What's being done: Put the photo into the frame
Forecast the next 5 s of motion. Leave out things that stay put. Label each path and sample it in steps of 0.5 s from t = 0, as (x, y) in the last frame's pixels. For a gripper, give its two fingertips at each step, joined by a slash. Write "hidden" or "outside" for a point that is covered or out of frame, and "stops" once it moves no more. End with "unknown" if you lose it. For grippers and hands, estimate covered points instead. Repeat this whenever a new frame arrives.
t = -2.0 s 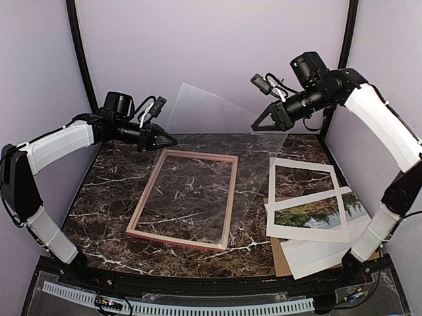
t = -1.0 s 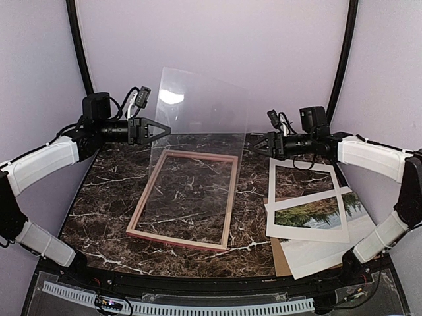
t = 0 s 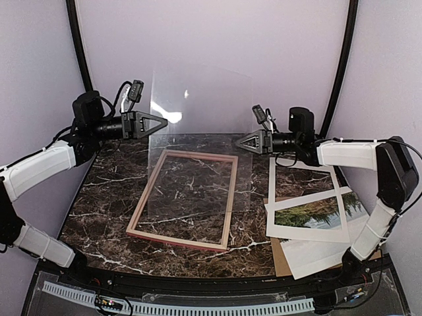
clear acrylic sheet: (201, 140) (204, 144) (204, 144) (204, 145) (212, 147) (232, 145) (241, 137) (237, 145) (221, 166) (205, 186) (197, 200)
pink wooden picture frame: (189, 197) (189, 197) (189, 197) (189, 197) (189, 197) (189, 197) (191, 198) (196, 201) (197, 202) stops
robot's left gripper: (166, 123)/(166, 123) (165, 127)/(165, 127) (165, 128)/(165, 128) (164, 132)/(165, 132) (162, 136)/(166, 132) (135, 161)/(151, 153) (139, 189)/(154, 184) (150, 215)/(161, 211) (127, 184)/(143, 174) (97, 164)/(115, 152) (102, 169)/(120, 160)
robot's right gripper: (236, 145)/(236, 146) (240, 140)/(239, 140) (240, 141)/(240, 141) (242, 137)/(242, 137) (243, 135)/(243, 135) (256, 121)/(256, 122) (263, 115)/(263, 115) (261, 119)/(261, 119) (223, 131)/(224, 131) (208, 158)/(208, 158) (224, 185)/(224, 185)

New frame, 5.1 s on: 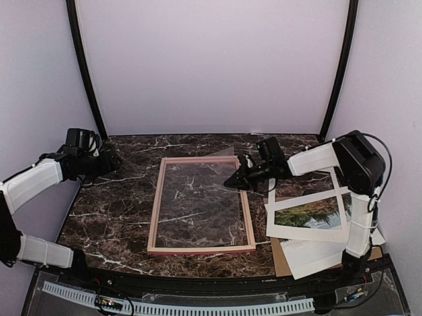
robot's left gripper: (105, 171)/(123, 162) (114, 174)/(133, 167) (116, 175)/(135, 168) (117, 175)/(136, 168) (117, 175)/(136, 168) (117, 175)/(136, 168) (117, 175)/(136, 168) (118, 176)/(137, 169) (120, 176)/(139, 170) (125, 178)/(144, 172) (137, 181)/(156, 176)

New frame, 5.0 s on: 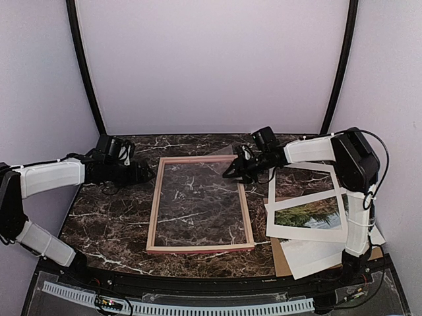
robot's left gripper: (136, 181)/(155, 175) (159, 188)/(177, 184) (185, 196)/(204, 196) (186, 201)/(205, 202) (184, 201)/(204, 202) (183, 201)/(203, 202) (180, 199)/(200, 200) (178, 192)/(199, 193) (173, 192)/(195, 193) (169, 190)/(191, 192) (166, 190)/(189, 193)
robot's right gripper: (224, 176)/(229, 180) (227, 178)/(234, 182) (229, 178)/(236, 181) (234, 178)/(242, 181) (225, 180)/(234, 182) (223, 189)/(232, 190) (224, 189)/(232, 189) (224, 205)/(233, 205) (227, 218)/(236, 217) (228, 221)/(237, 219) (231, 226)/(240, 223)

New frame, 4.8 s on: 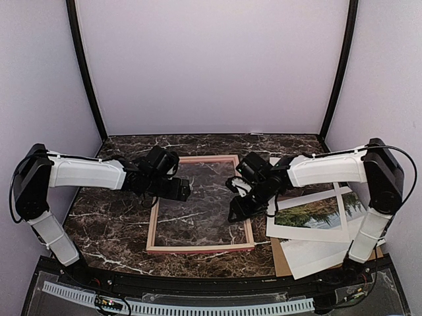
clear acrylic sheet: (198, 203) (198, 203) (198, 203) (198, 203) (198, 203) (190, 203) (181, 203) stops
pink wooden picture frame: (199, 203) (199, 203) (199, 203) (199, 203) (199, 203) (190, 203) (181, 203) stops
white mat board: (305, 199) (305, 199) (305, 199) (305, 199) (305, 199) (305, 199) (305, 199) (305, 199) (302, 200) (290, 202) (282, 204)
robot's left gripper: (167, 190)/(190, 192) (164, 189)/(187, 191) (153, 182)/(177, 183) (139, 186)/(158, 186) (146, 195)/(159, 195) (144, 193)/(153, 194) (128, 189)/(144, 189) (127, 173)/(147, 171) (131, 175)/(150, 172) (133, 175)/(152, 172) (134, 178)/(153, 175)
robot's right gripper: (229, 221)/(239, 219) (230, 233)/(239, 230) (231, 222)/(240, 219) (242, 198)/(253, 197) (249, 202)/(260, 203) (268, 188)/(282, 189) (317, 180)/(331, 186) (331, 181)/(343, 187) (328, 183)/(336, 187) (318, 185)/(322, 187) (316, 184)/(324, 189)

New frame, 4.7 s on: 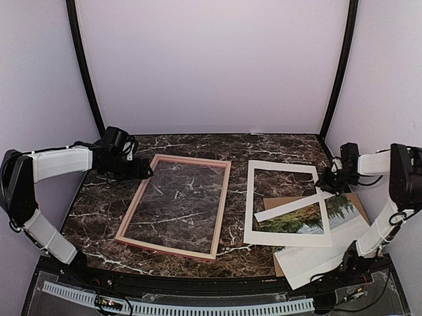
clear acrylic sheet: (180, 203) (180, 203) (180, 203) (180, 203) (177, 203) (177, 203) (177, 203) (178, 204) (194, 208) (197, 209) (197, 209)
pink wooden picture frame: (180, 203) (180, 203) (180, 203) (180, 203) (177, 204) (177, 204) (177, 204) (178, 204) (194, 208) (197, 209) (197, 209)
white mat board: (285, 203) (280, 204) (275, 205) (266, 207) (264, 206) (264, 203) (273, 169) (282, 136) (256, 129) (217, 151) (189, 187)
robot's left gripper: (133, 177)/(153, 174) (134, 178)/(153, 175) (134, 180)/(153, 176) (135, 180)/(154, 176) (135, 181)/(154, 177) (135, 181)/(154, 178) (122, 188)/(143, 184) (132, 193)/(147, 188) (147, 207)/(161, 201) (120, 174)/(138, 166) (104, 168)/(125, 162)
robot's right gripper: (316, 184)/(321, 187) (315, 184)/(322, 189) (308, 186)/(312, 190) (302, 190)/(305, 193) (298, 191)/(300, 193) (297, 191)/(297, 191) (303, 139)/(303, 139) (304, 102)/(304, 103) (277, 93)/(277, 93) (218, 106)/(218, 106) (218, 169)/(218, 169)

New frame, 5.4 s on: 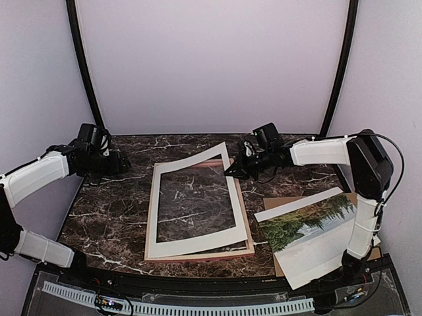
robot's left gripper: (108, 171)/(130, 165) (112, 172)/(134, 166) (113, 172)/(135, 166) (114, 173)/(136, 167) (115, 172)/(137, 166) (116, 172)/(137, 166) (117, 172)/(138, 166) (132, 178)/(153, 174) (138, 183)/(160, 180) (139, 186)/(161, 183) (139, 189)/(159, 187)
robot's right gripper: (225, 174)/(225, 174) (228, 176)/(228, 176) (229, 182)/(229, 182) (228, 181)/(229, 181) (227, 179)/(227, 179) (224, 180)/(229, 183) (223, 181)/(236, 185) (229, 178)/(243, 181) (234, 182)/(247, 183) (233, 190)/(246, 190) (231, 193)/(245, 192)

